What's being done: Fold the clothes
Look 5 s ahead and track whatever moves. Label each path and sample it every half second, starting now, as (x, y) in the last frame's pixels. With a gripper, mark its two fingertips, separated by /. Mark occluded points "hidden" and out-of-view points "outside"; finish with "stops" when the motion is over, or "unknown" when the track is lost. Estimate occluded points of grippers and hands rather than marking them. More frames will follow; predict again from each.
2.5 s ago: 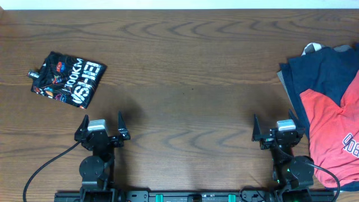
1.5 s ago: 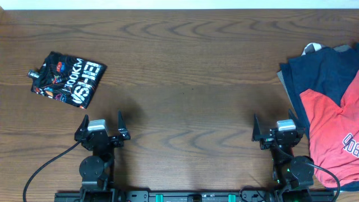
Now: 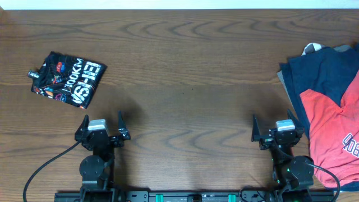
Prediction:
red printed T-shirt: (338, 134) (338, 134) (338, 134) (338, 134) (338, 134) (330, 117) (319, 97) (306, 82) (285, 84) (265, 86) (248, 87)
robot's left gripper: (89, 116)/(119, 112) (96, 118)/(125, 116) (104, 118)/(133, 116) (112, 116)/(139, 113) (113, 116)/(140, 113) (113, 116)/(140, 113) (113, 116)/(140, 113) (113, 115)/(140, 112) (113, 111)/(140, 109) (122, 105)/(147, 101) (163, 116)/(185, 108)
robot's right gripper: (254, 116)/(285, 110) (255, 118)/(285, 115) (265, 113)/(296, 115) (293, 119)/(315, 127) (318, 136)/(321, 138) (330, 121)/(330, 121) (334, 29)/(334, 29) (258, 76)/(258, 76) (183, 79)/(184, 79) (213, 76)/(239, 75) (270, 87)/(298, 99)

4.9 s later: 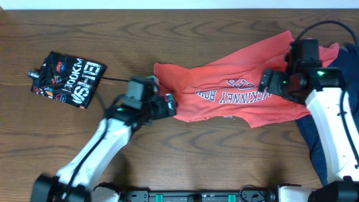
red printed T-shirt: (248, 87) (249, 87) (242, 82) (211, 72) (211, 72) (211, 72) (202, 76) (184, 83) (176, 86) (176, 87) (178, 86)
robot's left gripper: (157, 109)/(179, 104) (189, 113)/(195, 110) (143, 60)/(144, 59) (131, 90)/(152, 77) (193, 117)/(214, 106) (215, 124)/(233, 114) (201, 118)/(202, 118) (124, 125)/(125, 124) (114, 135)/(115, 134) stops
robot's right gripper: (263, 85)/(291, 95) (276, 90)/(304, 103) (276, 92)/(304, 105) (276, 93)/(304, 105) (275, 94)/(304, 107) (275, 95)/(304, 108) (275, 96)/(304, 108) (268, 107)/(294, 118) (257, 105)/(276, 116) (260, 98)/(277, 109) (269, 109)/(269, 109)

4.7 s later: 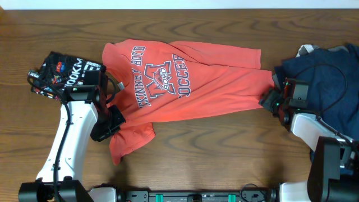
red printed T-shirt: (176, 87) (180, 86) (194, 82) (202, 85) (197, 73) (196, 50) (194, 64) (193, 78) (191, 86) (188, 86) (186, 85)
robot's left gripper: (114, 133)/(115, 132) (111, 129)/(112, 129) (74, 81)/(75, 80) (61, 60)/(62, 60) (106, 24)/(107, 24) outside (88, 20)/(89, 20) (112, 106)/(113, 106) (105, 148)/(105, 147) (95, 125)/(95, 125) (103, 92)/(103, 91)
robot's right gripper: (264, 97)/(273, 103) (285, 106)/(285, 106) (329, 70)/(329, 70) (356, 54)/(356, 54) (309, 33)/(309, 33) outside (334, 29)/(334, 29) (298, 107)/(298, 107) (297, 134)/(297, 134) (301, 115)/(301, 115) (288, 89)/(288, 89)

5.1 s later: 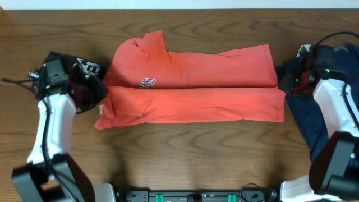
red printed T-shirt: (185, 85) (185, 85) (185, 86) (186, 88) (189, 110) (190, 116) (190, 117) (190, 117) (191, 117) (193, 118) (195, 120)
robot's left gripper: (107, 91)/(107, 91) (108, 99)/(120, 89) (106, 120)/(119, 109) (114, 124)/(114, 124) (106, 148)/(107, 148) (90, 133)/(101, 121) (112, 64)/(131, 58) (133, 66)/(145, 65) (134, 60)/(134, 59) (135, 66)/(135, 66) (135, 76)/(135, 76)
robot's right gripper: (285, 87)/(285, 87) (270, 82)/(285, 89) (272, 108)/(286, 115) (275, 119)/(275, 119) (288, 142)/(288, 142) (285, 117)/(302, 124) (270, 91)/(289, 97) (265, 90)/(284, 96) (263, 80)/(281, 85) (259, 76)/(274, 80) (271, 85)/(271, 85)

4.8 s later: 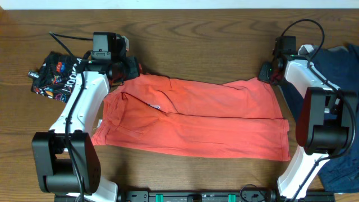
red printed T-shirt: (195, 119) (195, 123) (195, 132) stops
robot's left gripper: (135, 69)/(136, 69) (125, 96)/(126, 96) (118, 114)/(119, 114) (114, 129)/(122, 126) (111, 125)/(122, 121) (122, 113)/(135, 109) (139, 109)/(152, 107) (149, 109)/(161, 108) (146, 109)/(157, 107) (151, 110)/(152, 110) (158, 109)/(160, 108)
robot's right gripper: (267, 79)/(267, 79) (289, 98)/(289, 98) (296, 122)/(296, 122) (288, 136)/(304, 140) (279, 135)/(300, 143) (270, 134)/(288, 143) stops

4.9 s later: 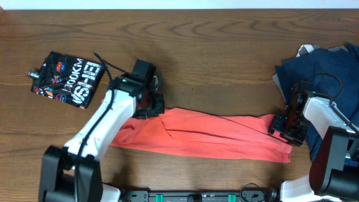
robot's left gripper: (158, 112)/(159, 112) (150, 112)/(159, 111) (151, 113)/(152, 113) (165, 120)/(166, 120) (158, 115)/(161, 115) (160, 117)/(161, 117) (160, 120)/(161, 120) (177, 140)/(178, 140) (170, 135)/(180, 137) (129, 92)/(139, 90) (141, 105)/(148, 104)

